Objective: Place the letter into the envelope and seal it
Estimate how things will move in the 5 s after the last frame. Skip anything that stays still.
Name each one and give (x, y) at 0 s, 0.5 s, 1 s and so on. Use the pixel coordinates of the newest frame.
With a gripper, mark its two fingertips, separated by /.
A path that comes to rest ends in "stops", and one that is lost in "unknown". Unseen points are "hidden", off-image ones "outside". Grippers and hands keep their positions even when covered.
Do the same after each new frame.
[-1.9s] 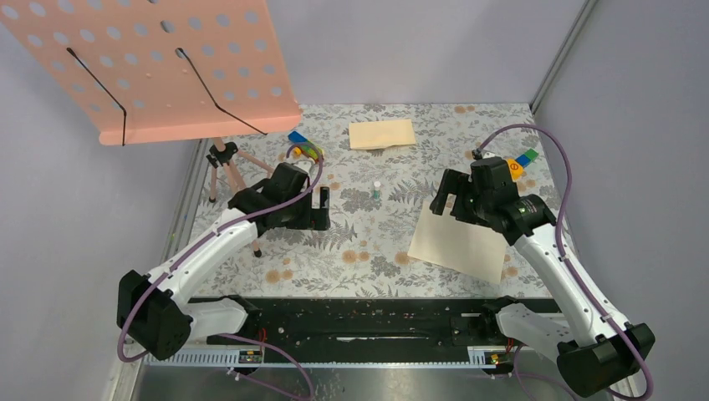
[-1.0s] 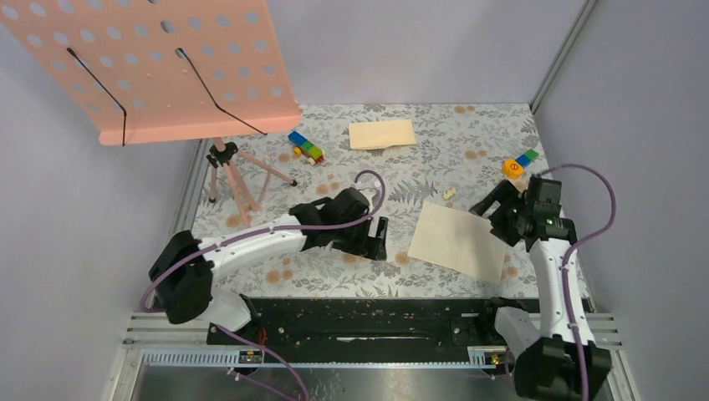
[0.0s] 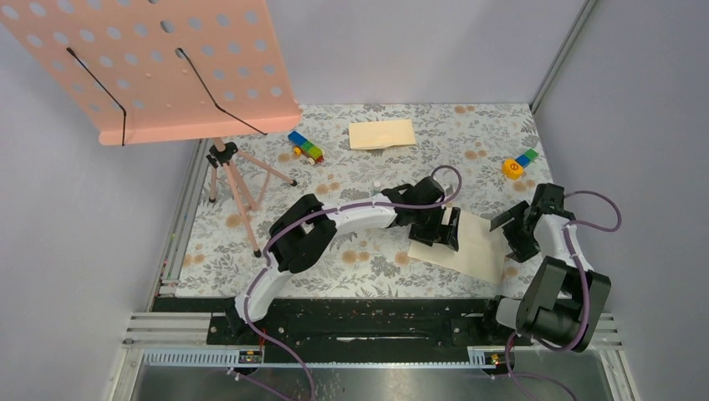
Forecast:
cream letter sheet: (461, 241) (428, 256) (422, 259) (422, 257) (419, 253) stops
robot's left gripper: (432, 244)/(457, 248) (399, 260)/(426, 265) (397, 248)/(426, 255) (419, 252)/(445, 255) (418, 249)/(444, 247) stops
robot's right gripper: (493, 230)/(508, 254) (472, 230)/(486, 253) (461, 241)/(474, 265) (456, 240)/(468, 264) (456, 240)/(467, 265) (454, 241)/(464, 266) (456, 255)/(467, 281) (453, 263)/(464, 290) (446, 258)/(454, 285) (447, 260)/(457, 287) (442, 264)/(451, 292)

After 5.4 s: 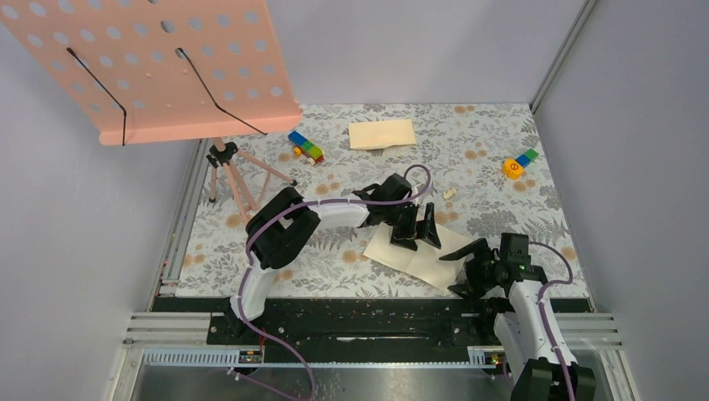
cream letter sheet: (417, 250) (416, 243) (414, 240) (412, 241) (409, 244) (402, 250) (392, 257) (384, 263) (386, 260) (391, 256) (395, 253)
robot's left gripper: (417, 249)/(440, 247) (416, 245)/(439, 242) (417, 245)/(440, 243) (418, 246)/(440, 244) (418, 247)/(439, 246) (418, 250)/(438, 250) (386, 264)/(411, 267) (361, 273)/(388, 274) (364, 265)/(390, 265) (367, 255)/(393, 258) (374, 241)/(398, 244)
robot's right gripper: (440, 258)/(449, 286) (437, 243)/(443, 269) (443, 221)/(452, 244) (445, 216)/(456, 238) (444, 214)/(457, 236) (447, 205)/(459, 226) (452, 206)/(466, 227) (430, 213)/(446, 232) (413, 228)/(431, 244) (418, 261)/(434, 277) (435, 250)/(455, 267)

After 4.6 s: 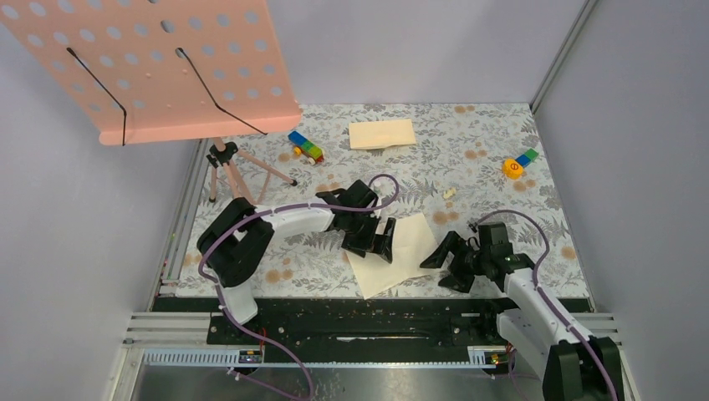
cream letter sheet: (392, 255) (395, 253) (402, 254) (407, 267) (408, 271) (401, 263) stops
robot's left gripper: (365, 255)/(391, 260) (381, 238)/(406, 238) (403, 239)/(428, 236) (420, 259)/(442, 262) (389, 261)/(412, 265) (367, 259)/(391, 258) (373, 256)/(397, 260) (404, 260)/(428, 261) stops
robot's right gripper: (421, 265)/(438, 282) (436, 243)/(458, 260) (447, 230)/(467, 251) (454, 231)/(472, 252) (444, 247)/(461, 268) (433, 249)/(447, 270) (434, 256)/(450, 277) (442, 258)/(459, 278) (435, 274)/(451, 296) (435, 280)/(451, 302) (435, 281)/(446, 299)

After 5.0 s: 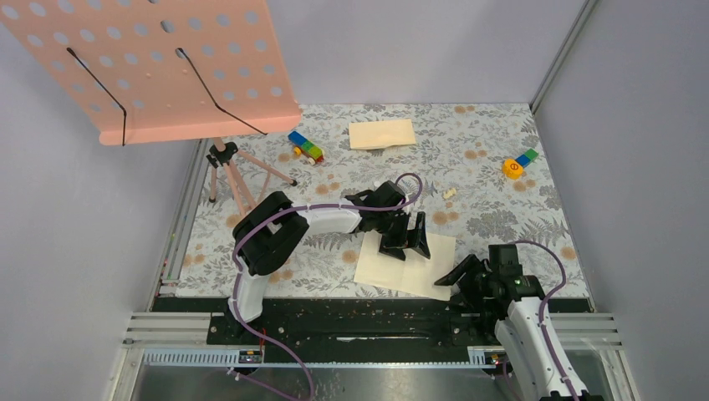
cream letter sheet: (405, 263) (406, 260) (408, 255) (409, 253) (405, 256) (403, 257) (404, 255) (405, 253) (408, 254) (428, 227) (439, 216)
robot's left gripper: (405, 258)/(429, 256) (405, 258)/(429, 257) (399, 259)/(423, 259) (374, 261)/(398, 256) (382, 258)/(405, 250) (382, 258)/(405, 251) (384, 258)/(406, 252) (388, 260)/(411, 255) (395, 267)/(413, 257) (402, 254)/(420, 244) (372, 232)/(393, 225)
robot's right gripper: (435, 282)/(445, 298) (439, 280)/(439, 280) (442, 269)/(442, 269) (442, 267)/(442, 267) (435, 264)/(435, 264) (424, 266)/(424, 266) (427, 258)/(427, 258) (426, 256)/(426, 256) (425, 260)/(425, 260) (430, 253)/(430, 253) (458, 220)/(458, 220)

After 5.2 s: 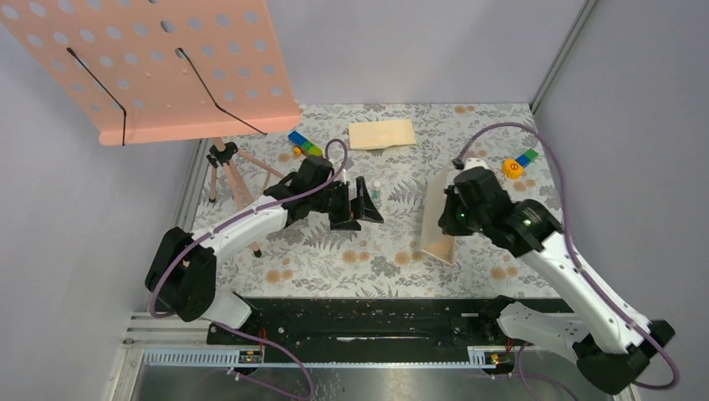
cream letter sheet: (440, 218) (418, 240) (422, 240) (424, 244) (423, 244) (421, 245) (413, 254) (406, 261) (403, 260) (399, 257) (397, 254)
robot's left gripper: (361, 227)/(382, 220) (343, 236)/(366, 227) (350, 240)/(374, 232) (392, 243)/(417, 240) (416, 236)/(440, 231) (419, 241)/(443, 235) (403, 257)/(427, 252) (398, 256)/(423, 252) (395, 245)/(420, 243) (370, 263)/(395, 264) (366, 266)/(392, 268)
robot's right gripper: (439, 222)/(439, 222) (408, 242)/(408, 242) (420, 248)/(446, 250) (434, 243)/(454, 248) (460, 250)/(460, 250) (460, 251)/(460, 251) (443, 270)/(443, 270) (434, 272)/(434, 272) (426, 279)/(426, 279) (424, 272)/(424, 272) (422, 241)/(422, 241)

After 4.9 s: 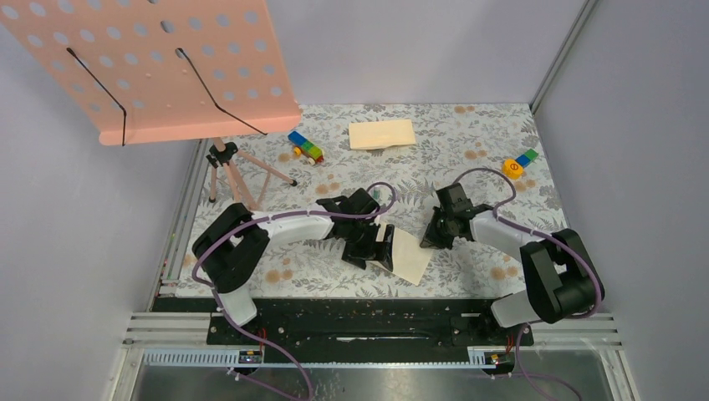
cream letter sheet: (397, 254) (397, 253) (397, 257) (398, 268) (399, 268) (400, 266) (398, 259) stops
robot's left gripper: (366, 267)/(392, 268) (371, 237)/(395, 237) (370, 243)/(393, 242) (370, 268)/(394, 270) (390, 263)/(410, 264) (399, 266)/(418, 265) stops
robot's right gripper: (422, 244)/(422, 244) (427, 233)/(430, 235) (429, 266)/(437, 273) (430, 251)/(437, 256) (433, 274)/(441, 280) (429, 274)/(442, 286) (419, 270)/(429, 283) (424, 263)/(434, 277) (428, 260)/(443, 274) (418, 254)/(433, 268) (414, 255)/(426, 267)

